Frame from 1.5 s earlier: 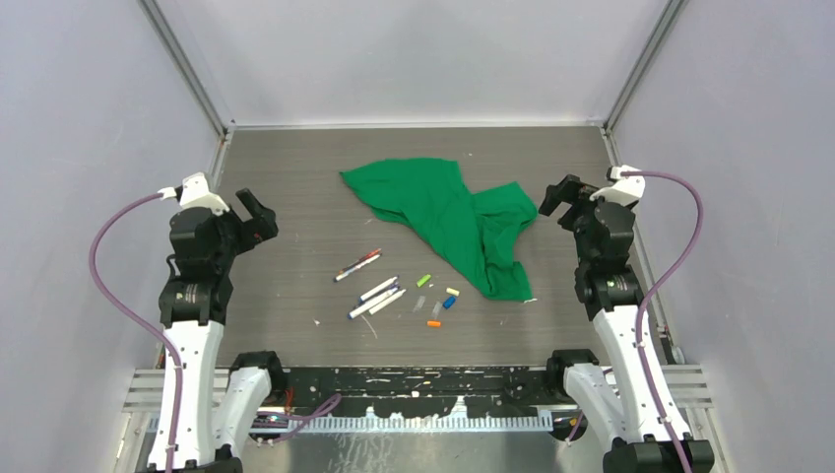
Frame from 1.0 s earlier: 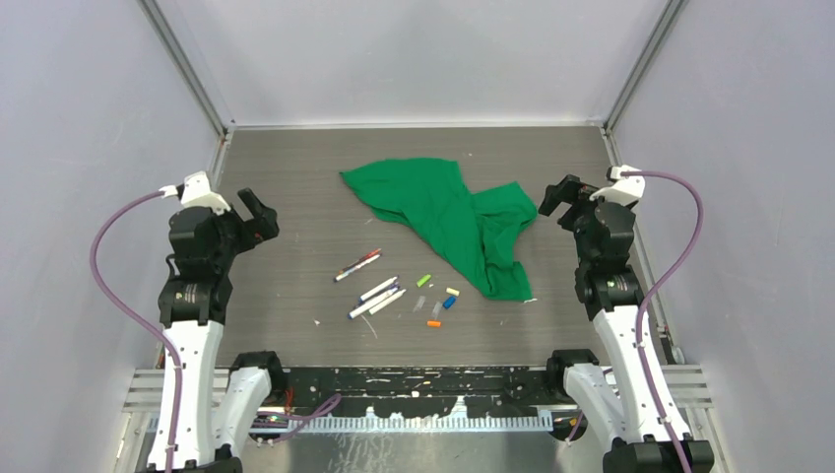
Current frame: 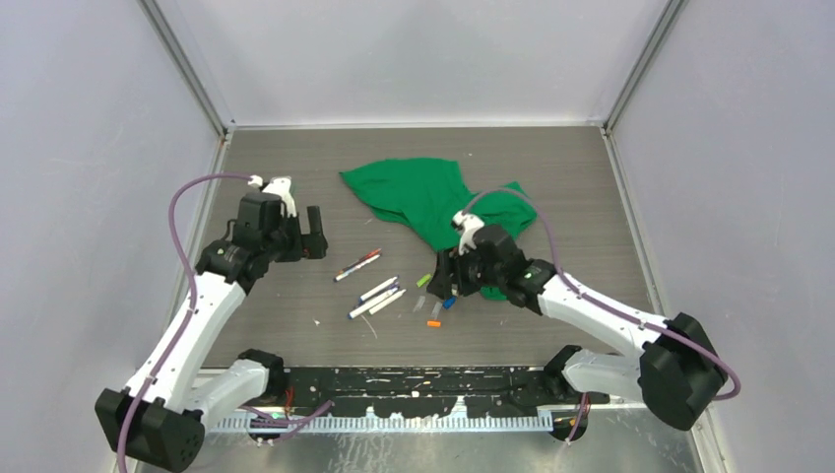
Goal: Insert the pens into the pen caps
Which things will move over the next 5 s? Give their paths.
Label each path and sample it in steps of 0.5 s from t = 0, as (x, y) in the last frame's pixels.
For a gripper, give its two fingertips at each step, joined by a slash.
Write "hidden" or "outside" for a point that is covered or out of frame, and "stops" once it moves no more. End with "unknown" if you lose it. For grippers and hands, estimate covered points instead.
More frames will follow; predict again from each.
robot's left gripper: (287, 246)/(326, 244) (280, 240)/(320, 241) (280, 240)/(320, 241) (279, 240)/(320, 241) (279, 240)/(319, 241) (278, 240)/(319, 241) (279, 240)/(319, 241) (280, 240)/(321, 241) (283, 241)/(323, 242) (315, 248)/(348, 250) (361, 269)/(381, 264)
robot's right gripper: (428, 289)/(450, 281) (418, 307)/(441, 302) (416, 283)/(438, 281) (415, 285)/(433, 282) (416, 281)/(433, 279) (429, 283)/(444, 281) (438, 283)/(451, 281) (440, 280)/(448, 278) (440, 279)/(445, 277) (433, 280)/(437, 277) (421, 273)/(424, 270)

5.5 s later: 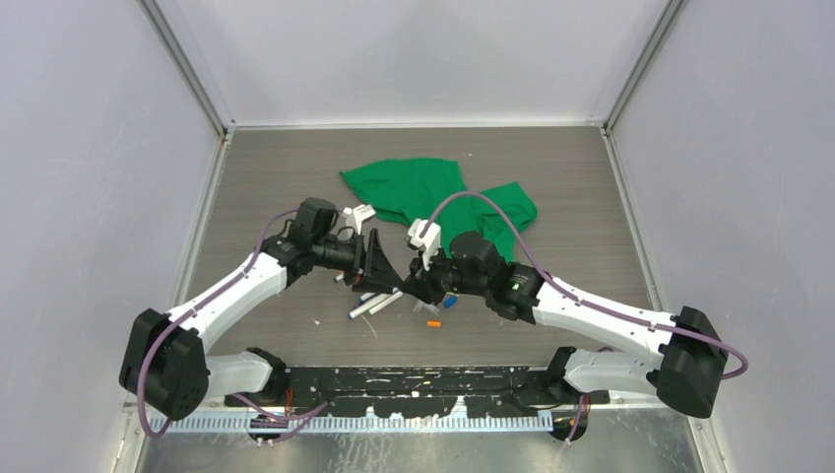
lime green pen cap: hidden (399, 287) (399, 286) (399, 286) (400, 276) (402, 263) (403, 250) (403, 243) (402, 237) (401, 231) (403, 237)
robot's left gripper: (392, 291)/(402, 283) (398, 285)/(402, 282) (395, 284)/(399, 280) (393, 282)/(396, 278) (393, 283)/(395, 281) (395, 280)/(397, 279) (394, 249)/(395, 248) (391, 235)/(391, 234) stops
robot's right gripper: (402, 286)/(405, 281) (402, 292)/(405, 287) (402, 292)/(405, 287) (402, 292)/(405, 287) (402, 293)/(405, 288) (398, 300)/(410, 278) (405, 268)/(423, 253) (412, 251)/(412, 247) (407, 242)/(407, 239) (405, 238)/(406, 234) (402, 238)/(403, 234)

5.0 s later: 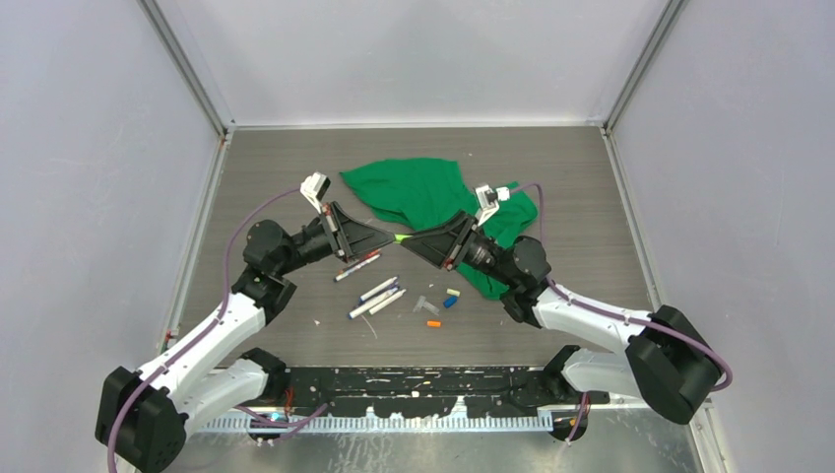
lime green pen cap: (403, 238) (403, 238) (407, 237) (417, 238) (428, 249) (438, 259) (437, 257) (437, 256) (437, 256) (439, 260) (446, 249)
white marker pen: (388, 302) (388, 302) (388, 302) (388, 302) hidden hidden hidden hidden hidden hidden (390, 253)
robot's left gripper: (394, 236)/(394, 235) (395, 237)/(395, 236) (396, 240)/(395, 237) (365, 271)/(391, 267) (365, 320)/(390, 336) (373, 309)/(390, 320) (374, 303)/(390, 313) (376, 308)/(388, 316) (382, 310)/(387, 313) (380, 310)/(383, 312) (381, 275)/(384, 278)
robot's right gripper: (403, 239)/(404, 234) (404, 239)/(405, 236) (403, 240)/(404, 238) (431, 238)/(434, 236) (441, 260)/(444, 258) (441, 259)/(444, 257) (440, 258)/(444, 256) (440, 257)/(443, 255) (440, 257)/(443, 255) (442, 260)/(445, 258) (450, 251)/(454, 249)

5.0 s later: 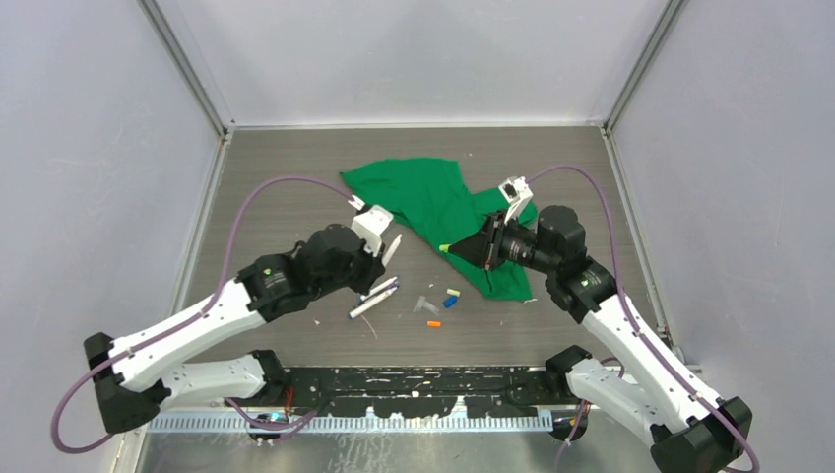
lime green pen cap: (446, 248) (451, 248) (442, 262) (436, 273) (434, 277) (431, 281) (427, 288) (424, 293) (422, 293) (420, 293) (428, 288)
white marker pen: (390, 253) (389, 268) (402, 285) (409, 296) (409, 296) (408, 297) (407, 301) (405, 304) (404, 304) (403, 303) hidden
robot's left gripper: (380, 266)/(383, 269) (378, 282)/(380, 286) (396, 301)/(397, 305) stops
robot's right gripper: (451, 247)/(454, 245) (456, 243)/(458, 242) (445, 260)/(446, 259) (441, 272)/(443, 270) (440, 274)/(442, 273) (434, 279)/(435, 278) (430, 286)/(432, 284) (427, 290)/(428, 288) stops

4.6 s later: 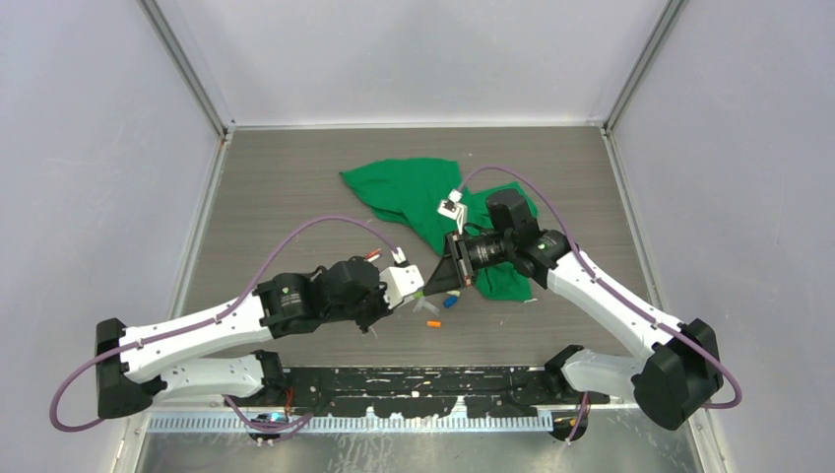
lime green pen cap: (420, 293) (431, 286) (441, 281) (449, 279) (452, 272) (453, 270) (452, 266) (451, 257) (452, 254) (452, 258) hidden
white marker pen: (403, 303) hidden hidden hidden hidden (389, 332) stops
robot's left gripper: (391, 304)/(392, 308) (393, 304)/(394, 308) (390, 305)/(392, 309) (383, 306)/(385, 310) (380, 330)/(383, 333) (379, 337)/(382, 340) (371, 320)/(393, 345) (358, 264)/(378, 275) (355, 267)/(367, 272) (353, 259)/(363, 262) (357, 257)/(370, 262)
robot's right gripper: (423, 293)/(425, 291) (428, 288)/(430, 287) (440, 277)/(443, 276) (453, 281)/(457, 280) (454, 271)/(458, 270) (455, 270)/(459, 270) (454, 265)/(459, 265) (455, 257)/(459, 256) (454, 253)/(459, 252) (454, 254)/(459, 253) (461, 289)/(466, 289)

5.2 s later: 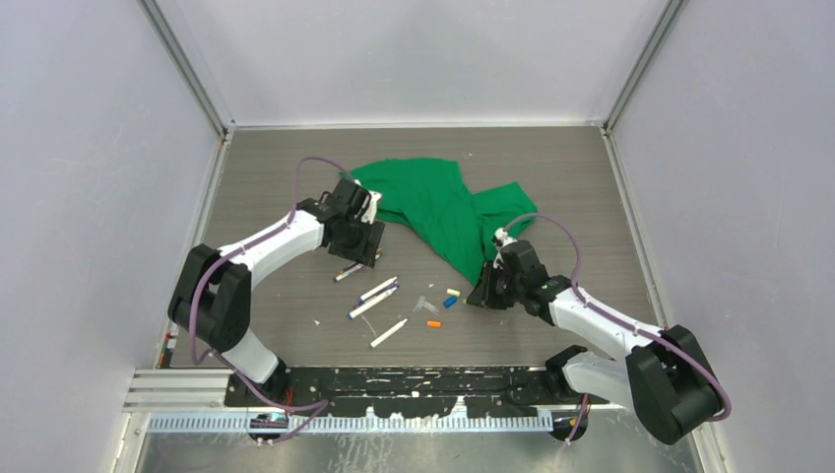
clear pen cap: (432, 308) (432, 308) (432, 308) hidden hidden hidden hidden (420, 314) (418, 313) stops
robot's left gripper: (352, 258)/(373, 265) (346, 245)/(375, 254) (327, 235)/(361, 244) stops
robot's right gripper: (468, 301)/(474, 301) (463, 295)/(489, 299) (436, 306)/(455, 300) (423, 311)/(435, 303) (425, 306)/(431, 301) (425, 315)/(435, 310) (415, 317)/(425, 313) (423, 301)/(433, 298) (424, 302)/(433, 299) (415, 301)/(427, 297) (410, 298)/(424, 293)

